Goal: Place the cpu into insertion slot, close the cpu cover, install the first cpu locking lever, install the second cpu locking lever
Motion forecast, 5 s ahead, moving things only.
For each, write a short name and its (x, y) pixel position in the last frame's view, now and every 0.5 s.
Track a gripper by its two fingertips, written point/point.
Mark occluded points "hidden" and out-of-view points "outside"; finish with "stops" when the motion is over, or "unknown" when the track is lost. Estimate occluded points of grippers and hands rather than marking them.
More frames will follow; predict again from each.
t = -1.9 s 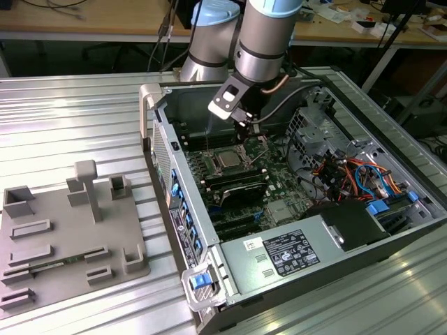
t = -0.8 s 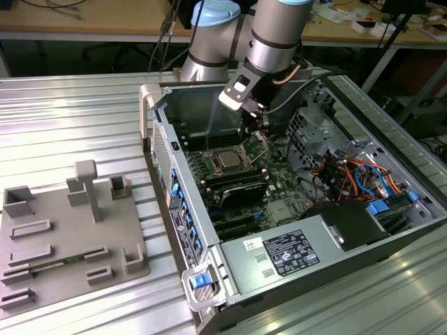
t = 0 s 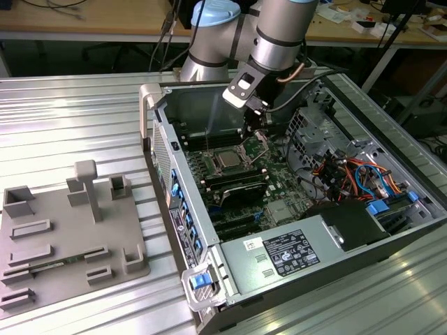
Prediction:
gripper: (251, 132)/(251, 131) (256, 131)/(256, 131) (261, 130)/(261, 130) (265, 129)/(265, 129) (269, 128)/(268, 128) (273, 128)/(273, 127) (275, 129)/(275, 128) (274, 132)/(274, 131) (273, 135)/(273, 135) (268, 138)/(268, 138) (263, 139)/(262, 138)

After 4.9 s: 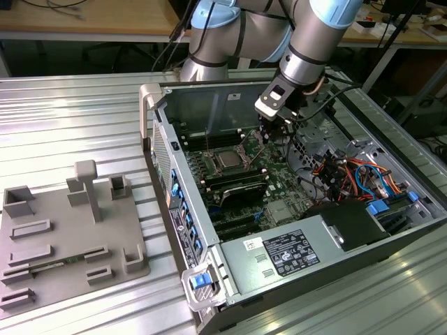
metal CPU socket cover: (252, 146) (249, 145) (241, 150) (230, 159) stops
gripper: (264, 138)/(264, 138) (258, 139)/(258, 139) (254, 141)/(254, 140) (253, 141)/(253, 141) (252, 141)/(252, 141) (247, 143)/(247, 143) (238, 145)/(237, 145) (231, 147)/(231, 147) (225, 150)/(224, 149) (222, 153)/(222, 153) (221, 155)/(221, 154)

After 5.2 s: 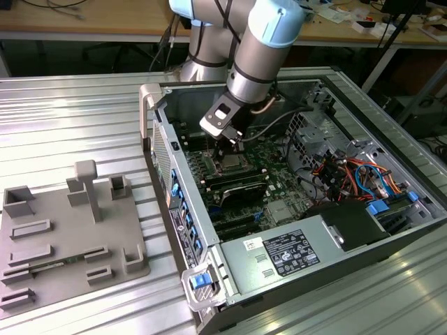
gripper: (221, 155)/(220, 155) (220, 156)/(220, 156) (220, 156)/(220, 156) (221, 155)/(221, 155) (221, 154)/(221, 154) (227, 153)/(226, 153) (228, 153)/(228, 153) (231, 153)/(231, 153) stops

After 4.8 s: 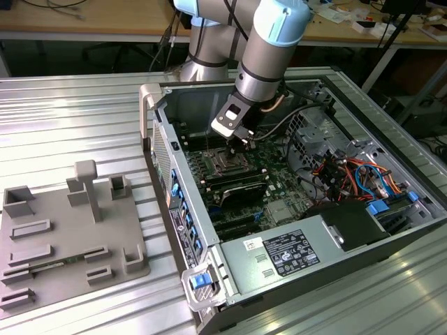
gripper: (232, 153)/(232, 153) (233, 153)/(232, 153) (233, 153)/(233, 153) (234, 148)/(234, 148) (236, 143)/(235, 143) stops

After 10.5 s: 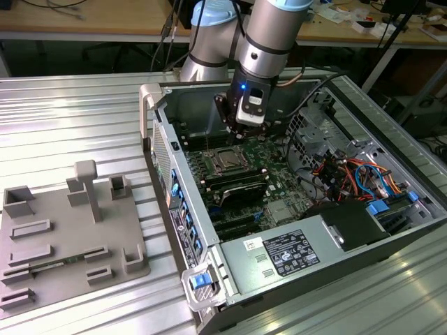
gripper: (234, 140)/(234, 139) (234, 140)/(234, 140) (232, 140)/(232, 140) (229, 140)/(228, 140) stops

